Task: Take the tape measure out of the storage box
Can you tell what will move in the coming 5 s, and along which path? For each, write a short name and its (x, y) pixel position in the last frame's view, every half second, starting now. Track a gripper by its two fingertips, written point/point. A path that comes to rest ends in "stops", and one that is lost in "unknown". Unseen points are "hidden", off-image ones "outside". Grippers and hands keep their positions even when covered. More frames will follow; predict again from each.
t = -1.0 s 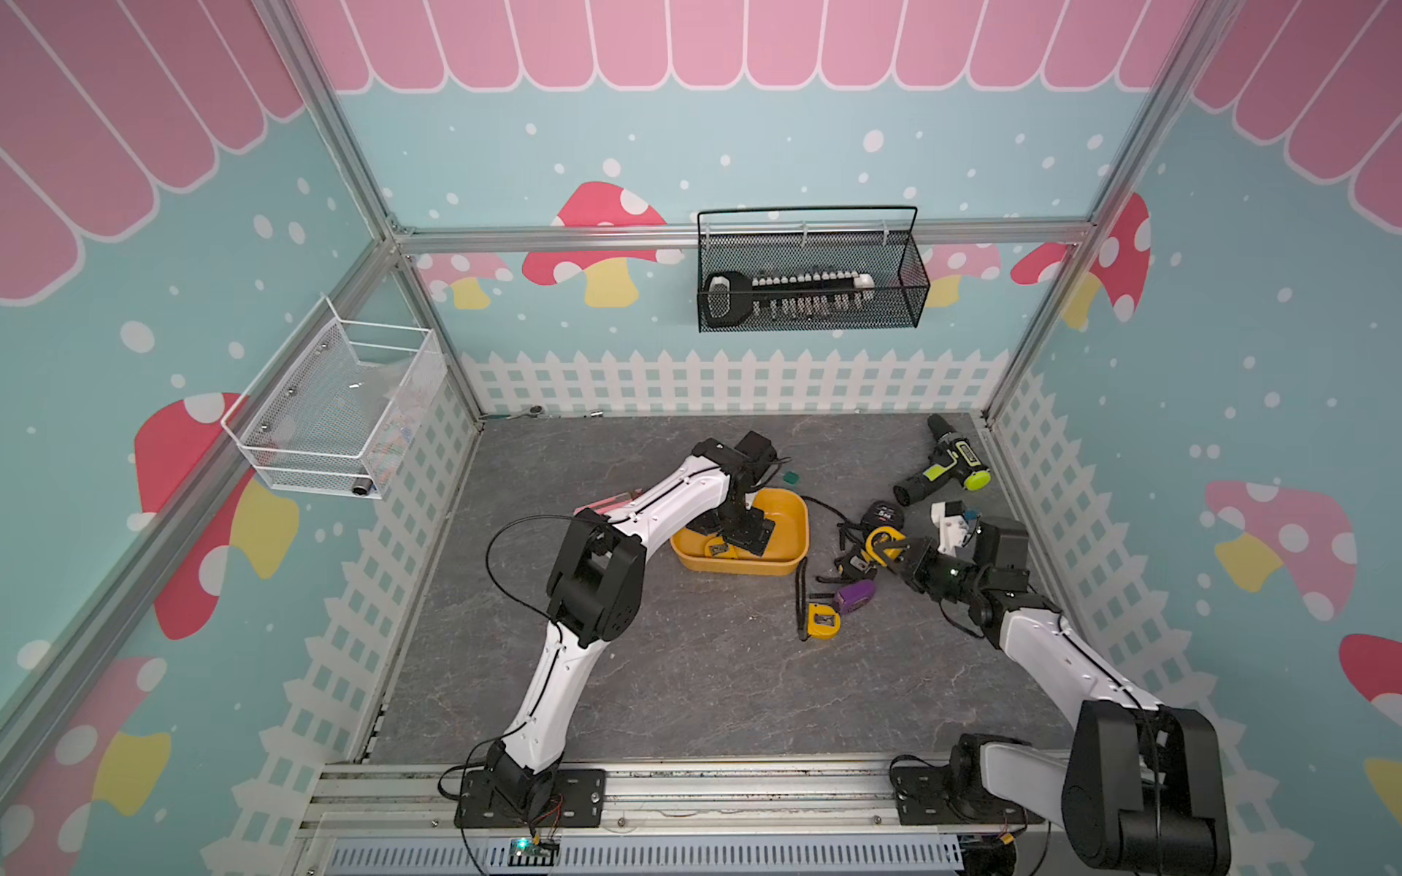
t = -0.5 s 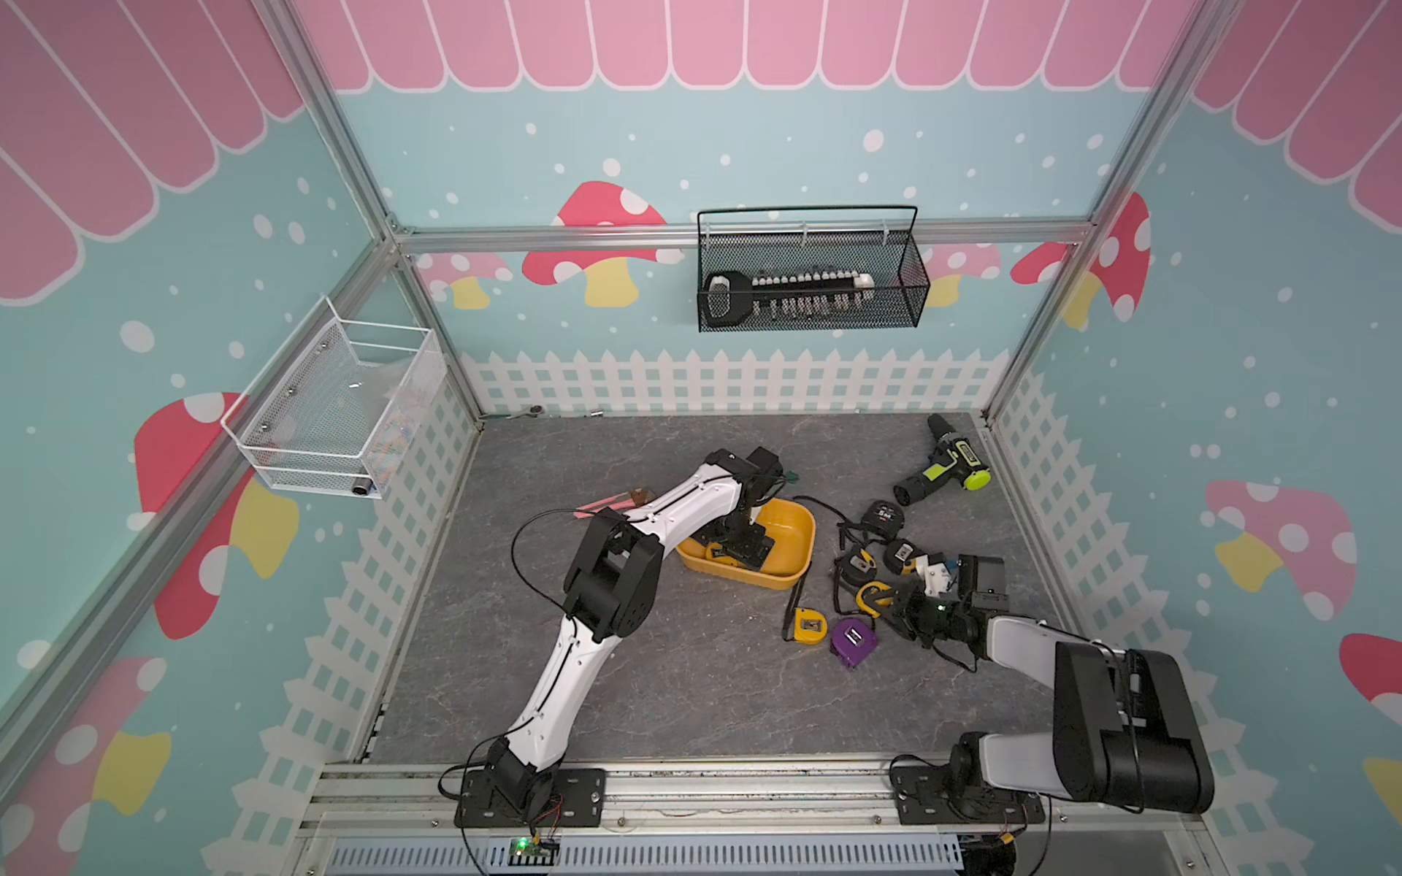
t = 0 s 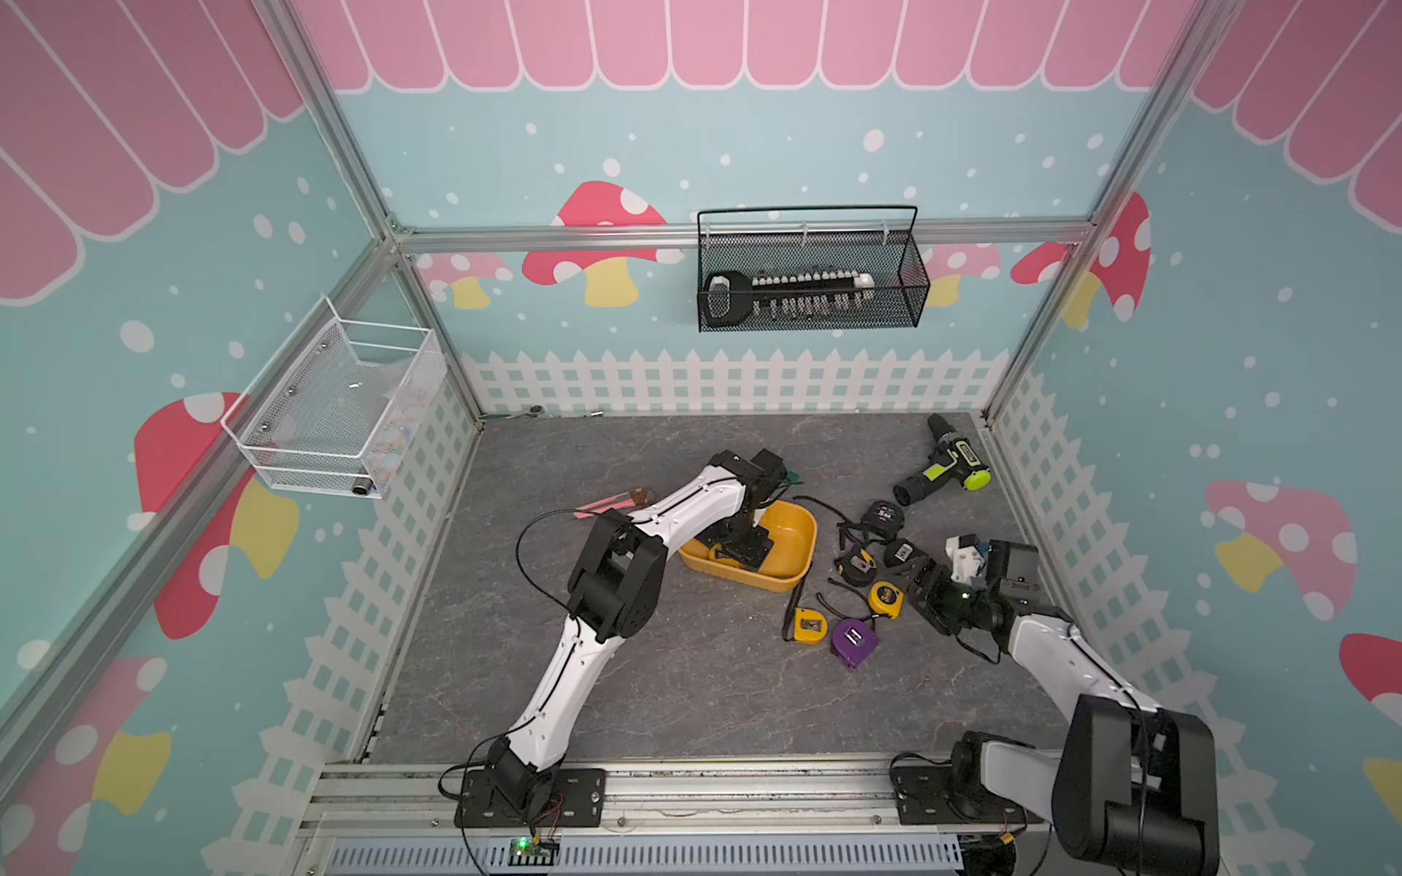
yellow and black tape measure: (723, 547) (726, 541) (734, 534) (745, 527) (756, 520) (780, 510) (814, 486) (825, 479) (813, 503) stops
robot's left gripper: (714, 550)/(750, 570) (723, 545)/(746, 555) (724, 522)/(748, 530) (733, 521)/(757, 520) (751, 510)/(775, 505) (746, 510)/(782, 503) (697, 474)/(749, 477) (668, 514)/(718, 520) (625, 497)/(676, 491) (547, 529)/(600, 519) (529, 540)/(581, 529)
robot's right gripper: (885, 573)/(908, 600) (887, 548)/(915, 568) (866, 550)/(891, 563) (788, 559)/(813, 559) (755, 527)/(779, 523) (754, 512)/(760, 512) (849, 467)/(854, 471) (812, 490)/(818, 496) (810, 474)/(846, 486) (897, 486)/(955, 482) (886, 549)/(940, 540)

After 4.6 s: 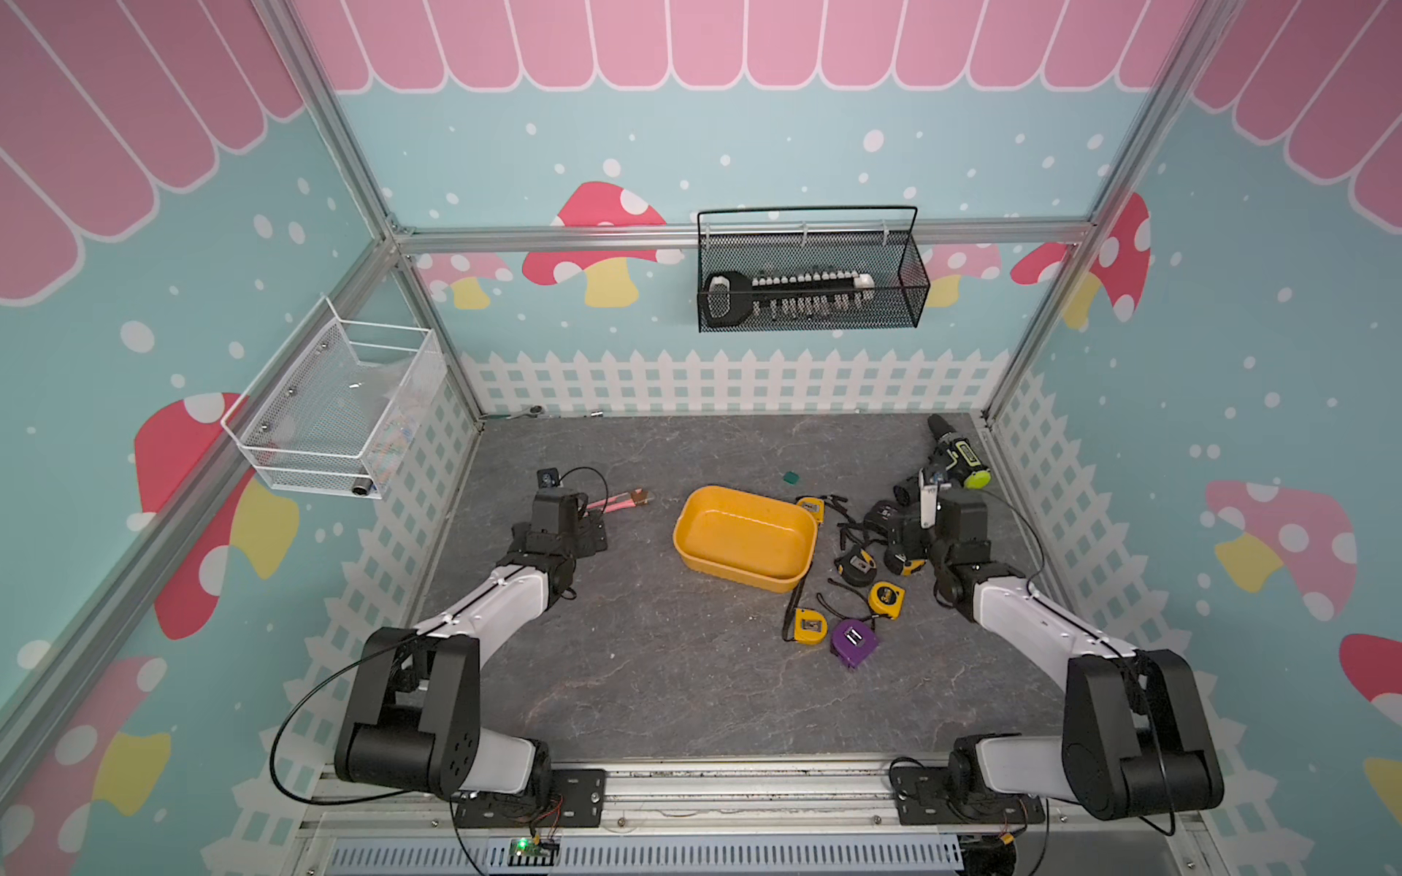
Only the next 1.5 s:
robot's right gripper: (895, 518)/(952, 513) (883, 543)/(936, 532) stops

